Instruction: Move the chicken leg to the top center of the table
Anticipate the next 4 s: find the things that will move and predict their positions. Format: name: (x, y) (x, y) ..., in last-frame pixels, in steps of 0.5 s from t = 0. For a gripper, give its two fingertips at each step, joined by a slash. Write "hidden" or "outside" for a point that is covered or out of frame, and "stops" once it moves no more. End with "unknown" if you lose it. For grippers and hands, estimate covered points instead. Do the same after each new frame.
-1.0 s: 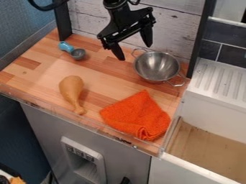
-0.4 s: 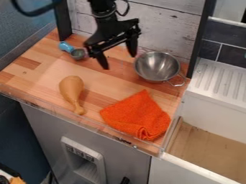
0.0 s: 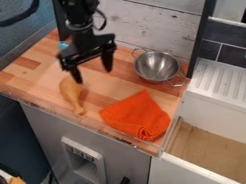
toy chicken leg: (72, 91) (72, 91) (74, 91) (76, 87) (87, 71) (100, 52) (107, 42) (106, 43) (105, 44)
black robot gripper: (80, 83)/(109, 71) (64, 104)/(93, 94) (68, 108)/(90, 101) (75, 106)/(89, 101) (90, 90)/(100, 84) (106, 70)/(116, 64) (116, 59)/(124, 52) (114, 58)/(122, 52) (113, 58)/(120, 51)

